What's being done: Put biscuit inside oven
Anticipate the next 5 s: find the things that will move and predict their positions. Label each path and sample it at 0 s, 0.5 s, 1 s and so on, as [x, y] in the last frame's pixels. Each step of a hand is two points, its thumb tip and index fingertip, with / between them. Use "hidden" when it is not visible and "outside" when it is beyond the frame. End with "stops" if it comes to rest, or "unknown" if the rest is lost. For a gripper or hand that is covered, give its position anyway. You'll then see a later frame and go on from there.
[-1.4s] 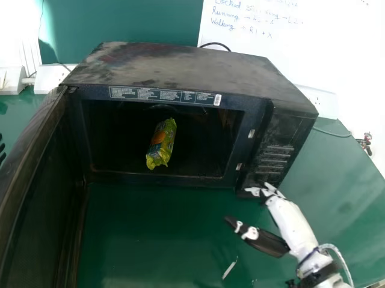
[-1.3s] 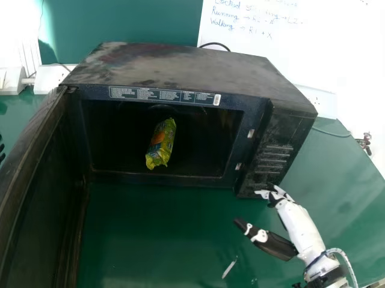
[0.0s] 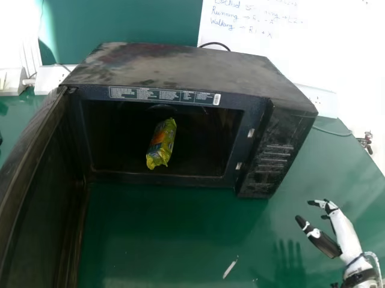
black microwave door: [37, 207] [50, 211] [73, 212] [84, 213] [85, 213] [100, 211] [127, 203] [151, 192] [162, 184] [167, 179] [169, 174]
left robot hand: outside [1, 241]/[10, 141] [1, 251]/[7, 158] [9, 262]/[21, 168] [28, 273]/[51, 174] [61, 276]/[76, 189] [84, 275]/[96, 190] [106, 276]/[119, 191] [123, 273]/[135, 191] [135, 267]/[146, 190] [141, 259]/[151, 186]

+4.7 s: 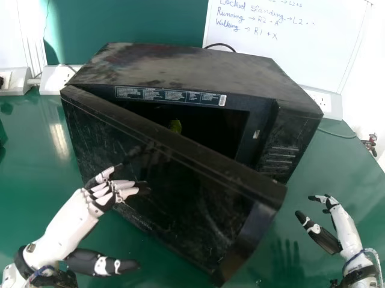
black microwave door: [168, 177] [170, 172] [172, 168] [172, 161] [172, 155] [171, 151] [170, 146] [170, 144] [173, 144] [171, 145] [164, 146]
left robot hand: [140, 265]/[150, 190] [141, 255]/[151, 184] [143, 245]/[151, 178] [150, 239]/[158, 175] [160, 235]/[165, 174] [167, 230]/[170, 172] [173, 223]/[175, 168] [177, 217]/[178, 164] [181, 215]/[182, 163] [174, 220]/[176, 166] [159, 230]/[162, 172]

